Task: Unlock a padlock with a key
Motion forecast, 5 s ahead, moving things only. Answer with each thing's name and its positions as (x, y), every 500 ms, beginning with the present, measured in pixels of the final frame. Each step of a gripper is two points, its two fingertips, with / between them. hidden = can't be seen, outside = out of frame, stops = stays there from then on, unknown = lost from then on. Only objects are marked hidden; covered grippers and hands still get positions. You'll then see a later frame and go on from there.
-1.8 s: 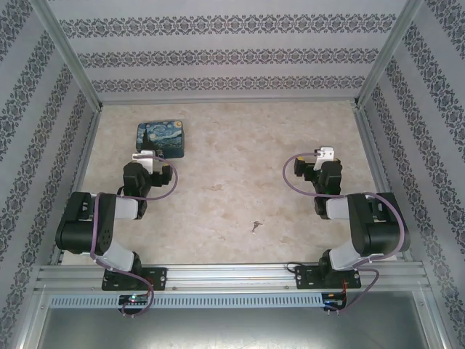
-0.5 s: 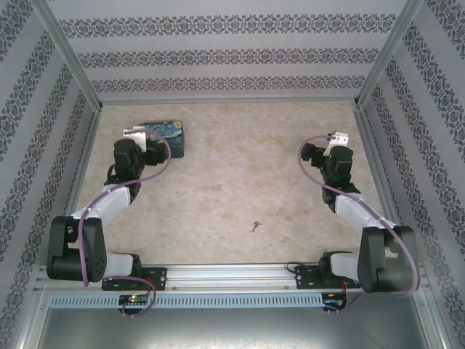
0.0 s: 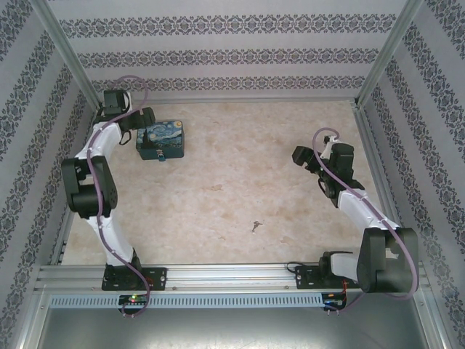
blue Starry Night tin box: (161, 140) (161, 140) (199, 157) (216, 166) (230, 173) stops
small blue padlock: (161, 157) (161, 157) (195, 175) (217, 185) (233, 193) stops
robot's left gripper: (127, 121)/(150, 115) (139, 129)/(157, 119) (180, 150)/(197, 143) (187, 166)/(205, 157) (202, 162)/(220, 153) (209, 160)/(226, 151) (208, 159)/(226, 150) (200, 153)/(218, 145) (194, 169)/(212, 160) (194, 177)/(211, 167) (193, 177)/(211, 168)
robot's right gripper: (296, 150)/(315, 157) (280, 159)/(296, 167) (263, 160)/(280, 168) (253, 161)/(269, 169) (239, 163)/(256, 170) (240, 168)/(256, 175) (251, 167)/(272, 176) (270, 169)/(289, 179) (258, 209)/(273, 215) (246, 216)/(260, 221) (245, 219)/(258, 224)

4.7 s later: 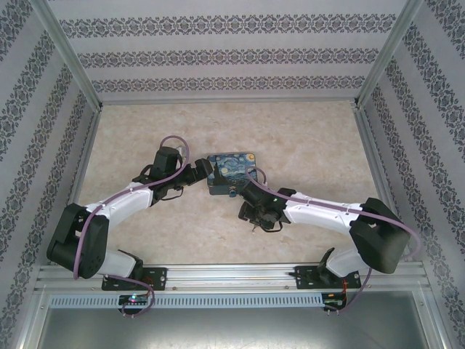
small metal keys on ring: (256, 226) (256, 226) (256, 226) (256, 226) (256, 226) (256, 226) (254, 225) hidden (252, 172) (251, 157) (251, 152)
robot's left gripper: (194, 176)/(211, 167) (193, 177)/(211, 168) (193, 177)/(211, 168) (194, 177)/(211, 168) (195, 178)/(212, 168) (195, 178)/(212, 169) (194, 179)/(212, 171) (195, 174)/(210, 162) (219, 162)/(225, 149) (244, 153)/(245, 144) (250, 152)/(250, 145)
robot's right gripper: (244, 215)/(258, 220) (246, 219)/(259, 225) (247, 223)/(260, 228) (248, 221)/(261, 225) (252, 222)/(261, 225) (256, 224)/(260, 225) (254, 222)/(254, 222) (255, 202)/(255, 202) (254, 156)/(254, 157) (253, 147)/(253, 147) (254, 148)/(255, 148)

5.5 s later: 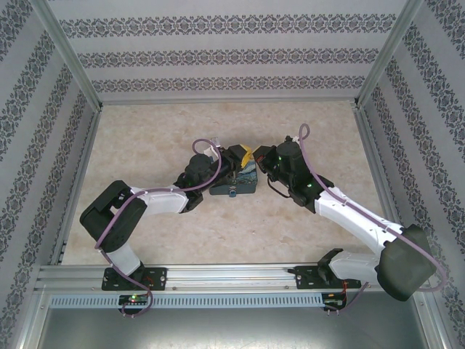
small metal keys on ring: (252, 152) (254, 153) (254, 154) (254, 154) (239, 162) (235, 167) (237, 167) (240, 167) stops
robot's left gripper: (251, 151)/(250, 148) (252, 153)/(252, 150) (252, 153)/(252, 152) (252, 152)/(252, 152) (240, 160)/(240, 160) (234, 164)/(234, 164) (235, 168)/(235, 168) (238, 165)/(238, 165) (238, 163)/(238, 163) stops
robot's right gripper: (255, 151)/(255, 151) (257, 150)/(257, 151) (258, 151)/(258, 152) (257, 150)/(258, 152) (274, 153)/(282, 165) (258, 162)/(272, 170) (254, 159)/(265, 164) (250, 159)/(254, 160) (243, 162)/(247, 162) (241, 163)/(244, 164) (241, 165)/(243, 166)

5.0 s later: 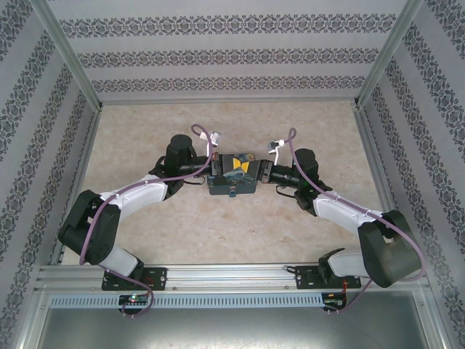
robot's left gripper: (240, 163)/(240, 163) (240, 163)/(240, 163) (233, 164)/(240, 163) (219, 185)/(233, 185) (222, 201)/(237, 202) (227, 196)/(242, 199) (231, 191)/(246, 195) (234, 189)/(250, 192) (236, 186)/(249, 185) stops
robot's right gripper: (241, 165)/(243, 166) (243, 167)/(243, 167) (247, 166)/(247, 167) (253, 166)/(253, 166) (253, 166)/(253, 166) (252, 168)/(252, 168) (251, 170)/(251, 170) stops

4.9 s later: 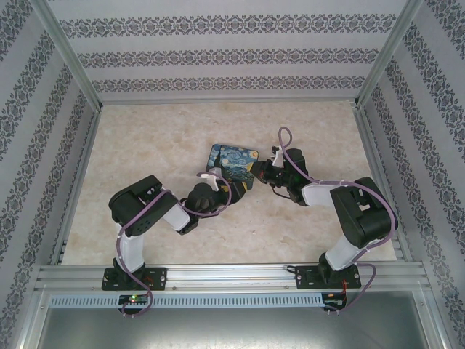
small metal keys on ring: (243, 168) (243, 168) (243, 168) (244, 176) (247, 194) (248, 205) (246, 202) (243, 199) (240, 196) (238, 193) (235, 190)
robot's left gripper: (235, 187)/(246, 184) (234, 187)/(241, 184) (234, 188)/(236, 187) (234, 188)/(235, 188) (233, 190)/(233, 190) (232, 196)/(232, 196) (233, 193)/(233, 193) (233, 192)/(233, 191) (233, 192)/(233, 191) (232, 192)/(232, 191) (231, 188)/(232, 188)
robot's right gripper: (248, 168)/(248, 168) (248, 168)/(248, 168) (248, 168)/(248, 168) (247, 168)/(247, 168) (248, 201)/(248, 201) (252, 204)/(252, 204) (249, 204)/(250, 204) (245, 201)/(245, 201) (241, 197)/(241, 197) (239, 195)/(239, 196) (238, 190)/(238, 191)

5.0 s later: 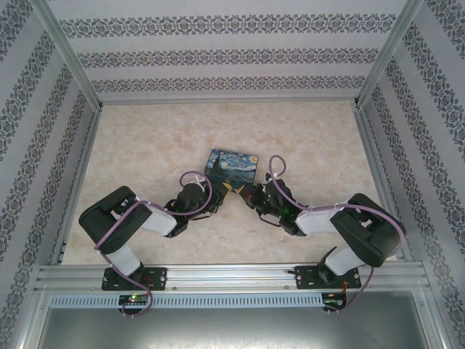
small blue padlock: (229, 185) (227, 183) (226, 182) (226, 182) (226, 181) (225, 185) (226, 190) (226, 193) stops
robot's right gripper: (238, 190)/(238, 190) (237, 187)/(238, 187) (234, 185)/(234, 186) (237, 184)/(237, 184) (232, 184)/(232, 184) (231, 183)/(231, 183) (235, 187)/(238, 196) (239, 195)/(247, 201) (238, 199)/(250, 196) (236, 207)/(245, 202) (231, 201)/(239, 196)

